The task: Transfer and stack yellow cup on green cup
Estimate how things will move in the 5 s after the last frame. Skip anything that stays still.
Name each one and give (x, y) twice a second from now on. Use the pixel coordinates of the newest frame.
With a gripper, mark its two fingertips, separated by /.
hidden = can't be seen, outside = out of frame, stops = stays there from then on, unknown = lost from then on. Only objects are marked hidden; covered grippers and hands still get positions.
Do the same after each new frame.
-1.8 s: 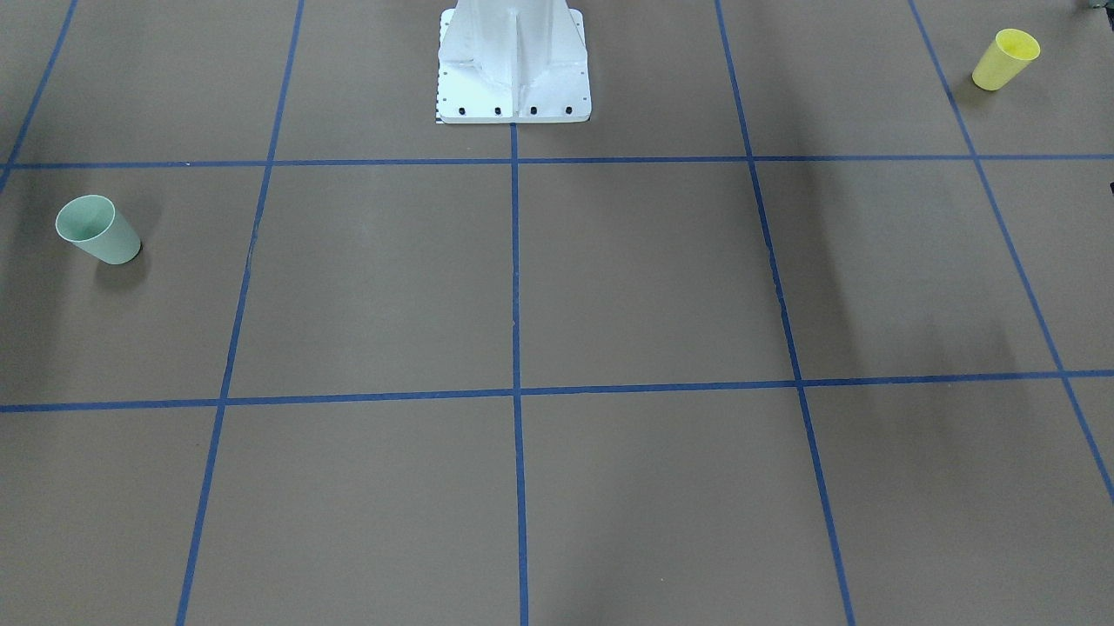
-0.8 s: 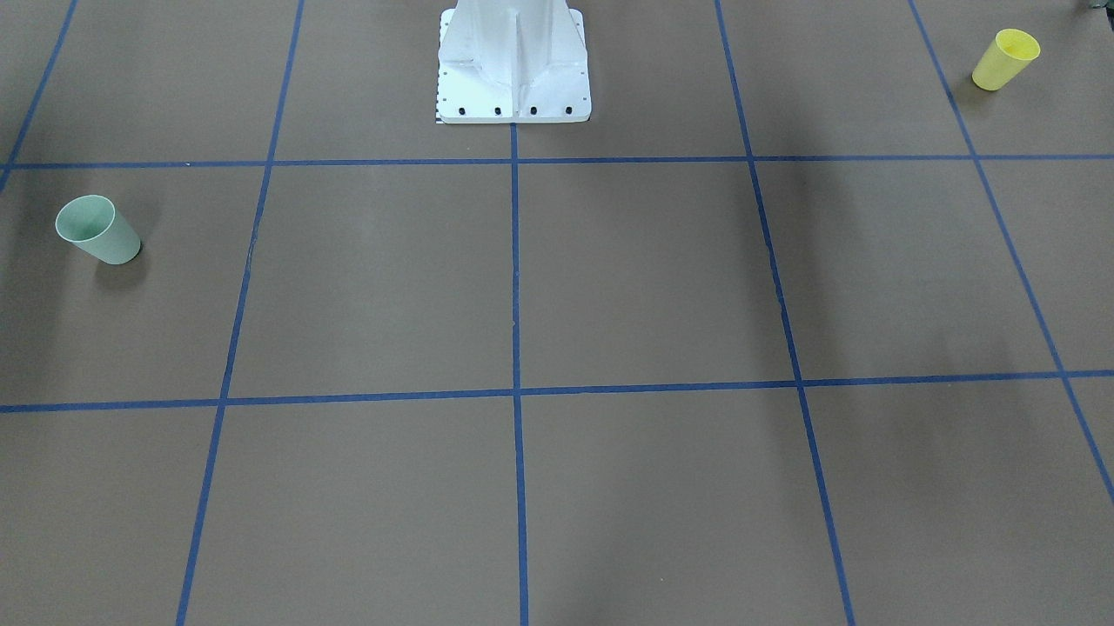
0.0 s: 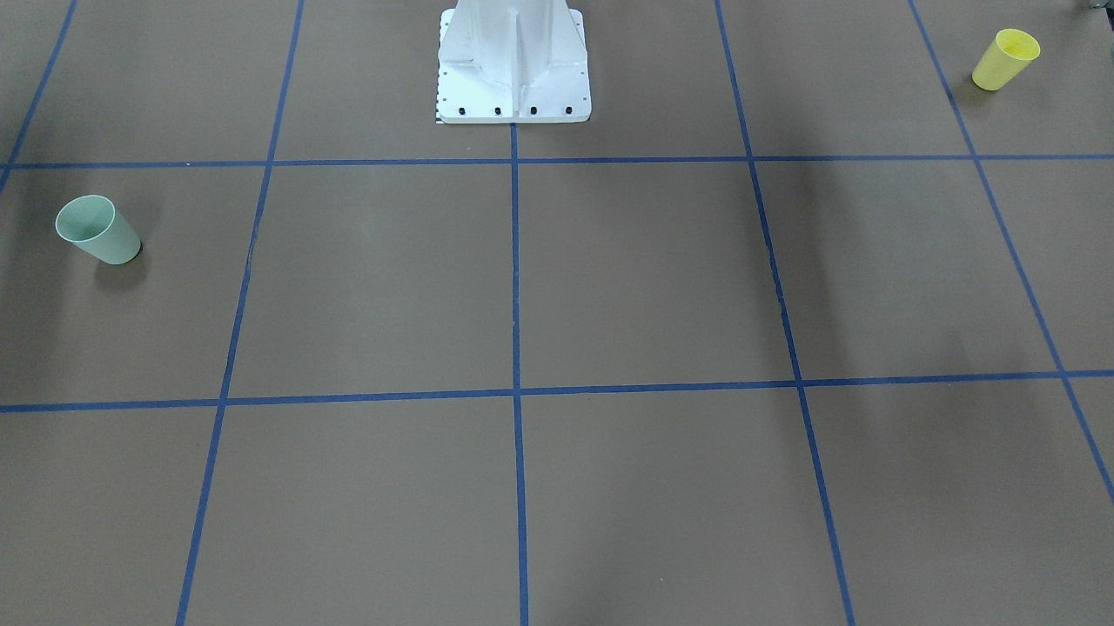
robot's left gripper: outside outside outside/(1097, 217) outside/(1070, 217) (1072, 221)/(1025, 230) (1071, 195)/(1040, 220) (1070, 195)/(1042, 226) (1090, 202)/(1068, 243) (1094, 192)/(1084, 241) (1068, 168)/(1076, 220) (1036, 132)/(1060, 178)
robot's right gripper: outside outside outside outside outside outside outside outside outside (9, 284)/outside (19, 294)/outside

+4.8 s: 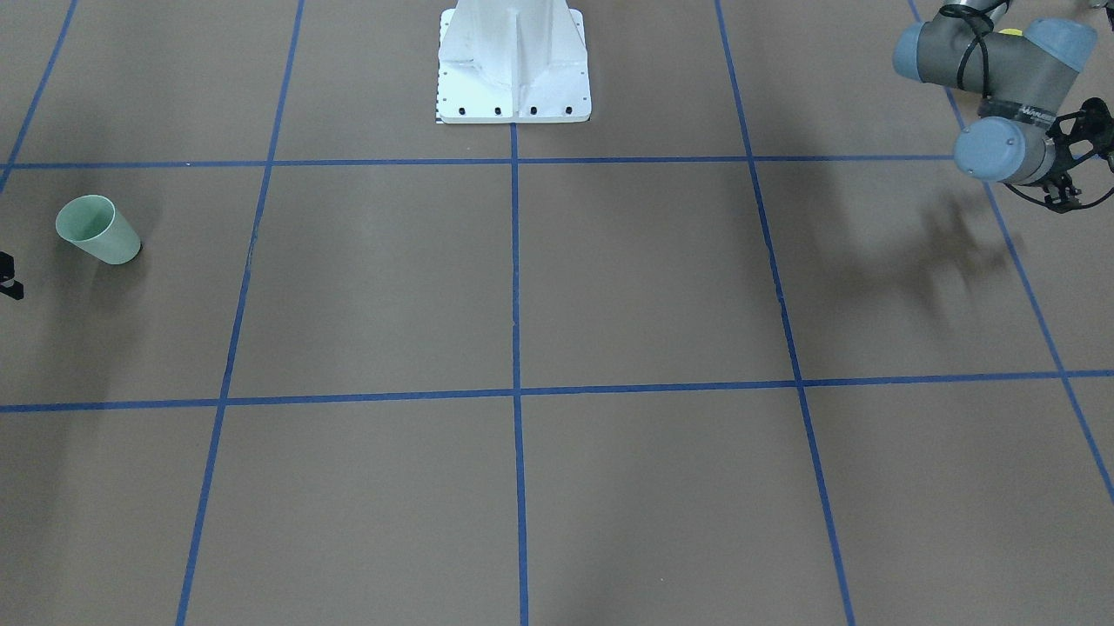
yellow cup: (1004, 59) (1004, 59) (1004, 59) (1004, 59) (1005, 59) (1007, 59) (1009, 59) (1017, 51) (1036, 39) (1065, 89) (1093, 138)
robot's left gripper: (1054, 145)/(1073, 194) (1008, 107)/(1039, 147) (997, 82)/(1030, 118) (969, 67)/(1002, 101) (990, 52)/(1025, 83) (984, 53)/(1020, 83) (978, 51)/(1013, 81) (992, 47)/(1018, 69) (1014, 36)/(1038, 61) (1064, 46)/(1081, 77) (1101, 91)/(1108, 126)
robot's right gripper: (17, 292)/outside (19, 295)/outside (20, 294)/outside (23, 295)/outside (23, 295)/outside (24, 295)/outside (28, 294)/outside (30, 294)/outside (31, 295)/outside (37, 304)/outside (39, 312)/outside

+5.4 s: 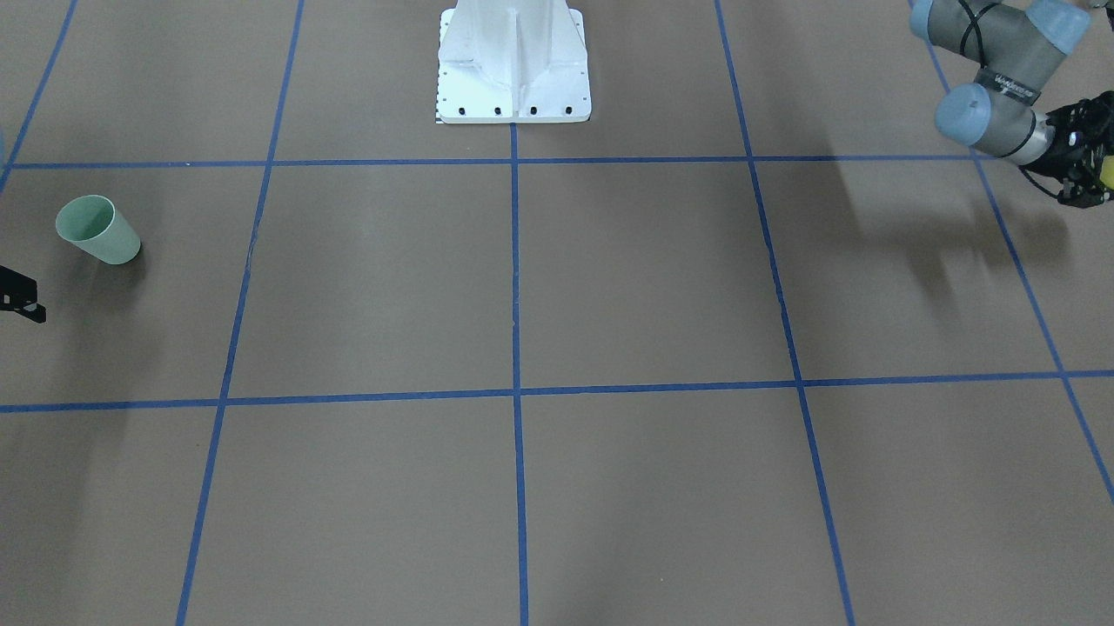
yellow cup: (1112, 174) (1037, 307) (959, 441) (832, 443) (693, 413) (554, 383) (528, 352) (536, 321) (540, 295) (535, 279) (526, 268)
robot's left gripper: outside (1079, 332)/(1058, 367) (985, 443)/(950, 468) (835, 484)/(782, 489) (679, 450)/(625, 441) (554, 401)/(506, 377) (530, 365)/(490, 334) (557, 337)/(524, 306) (555, 316)/(524, 287) (551, 308)/(521, 278) (535, 286)/(507, 257)
robot's right gripper: (40, 315)/outside (40, 318)/outside (40, 320)/outside (43, 326)/outside (58, 342)/outside (170, 355)/(95, 373) (303, 334)/(234, 354) (388, 287)/(323, 315) (459, 258)/(397, 285) (492, 261)/(432, 286) (505, 255)/(447, 278)

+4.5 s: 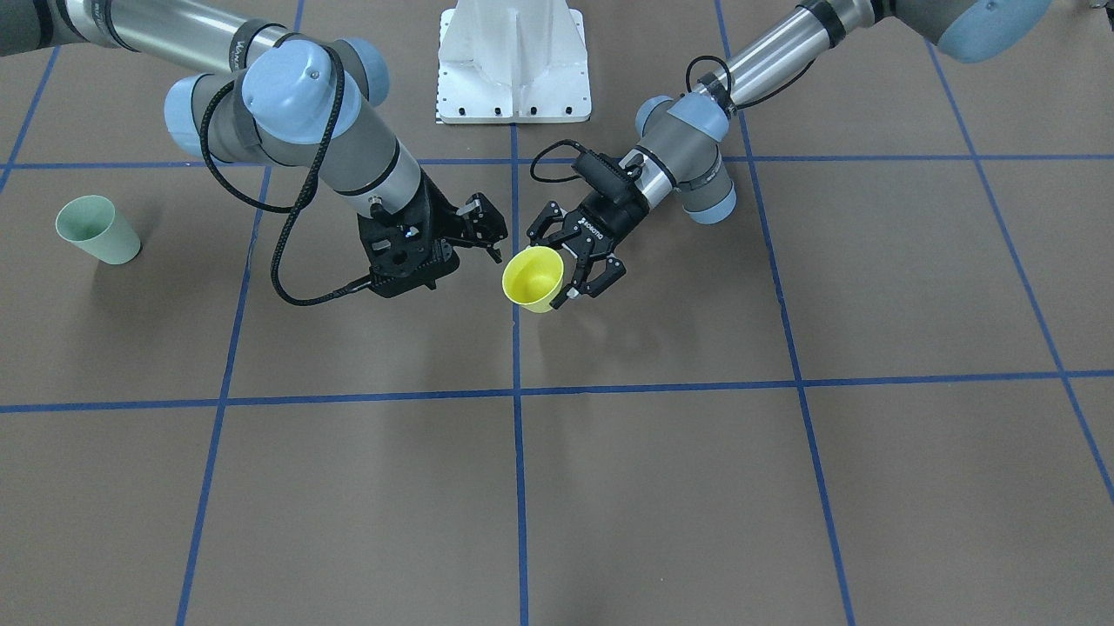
yellow cup: (534, 278) (526, 267) (517, 255) (511, 246) (515, 240) (519, 234) (417, 242) (283, 253) (155, 243) (66, 195) (63, 199)
robot's left gripper: (550, 306)/(520, 276) (535, 285)/(506, 255) (527, 276)/(499, 246) (523, 274)/(495, 244) (522, 272)/(493, 242) (526, 270)/(490, 232) (533, 263)/(491, 221) (543, 267)/(499, 225) (556, 279)/(507, 239) stops
robot's right gripper: (494, 261)/(434, 286) (506, 254)/(448, 277) (505, 251)/(453, 271) (500, 251)/(466, 263) (495, 251)/(479, 257) (494, 246)/(489, 247) (456, 247)/(454, 247) (271, 278)/(268, 278) (90, 216)/(88, 215) (28, 180)/(25, 179) (25, 183)/(23, 182)

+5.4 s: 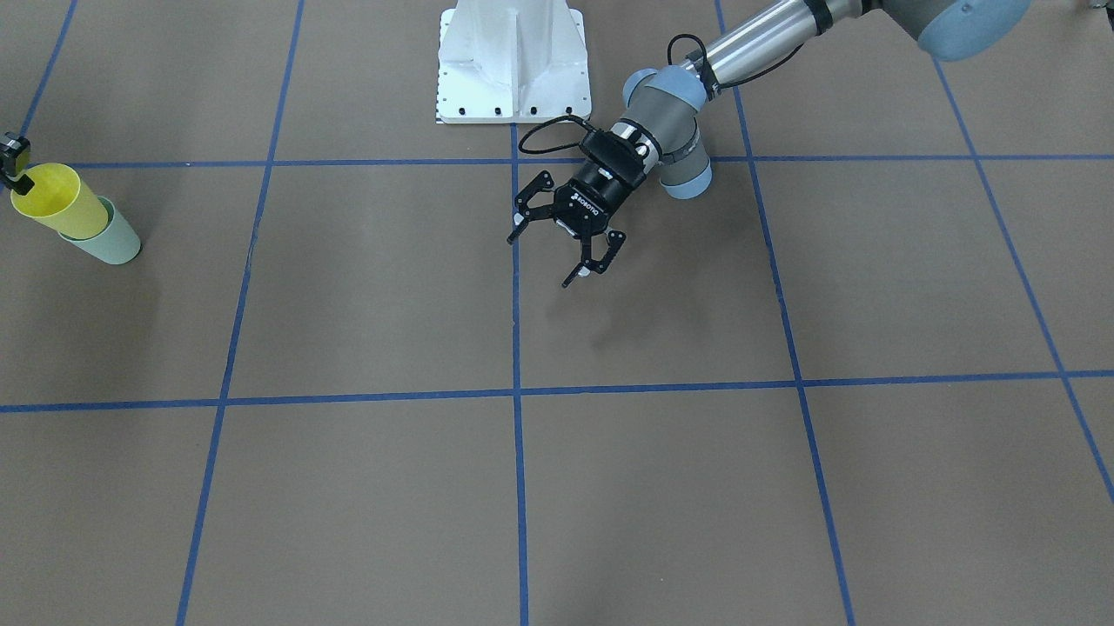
yellow cup: (61, 202) (70, 208) (79, 214) (89, 221) stops
robot's left gripper: (560, 286)/(510, 245) (559, 285)/(509, 245) (562, 287)/(512, 247) (626, 359)/(569, 327) (778, 476)/(709, 462) (985, 504)/(908, 494) (1103, 450)/(1036, 435) outside outside outside outside
robot's right gripper: (26, 188)/(24, 188) (26, 190)/(24, 189) (39, 194)/(10, 187) (58, 219)/outside (40, 278)/outside outside outside outside outside outside outside

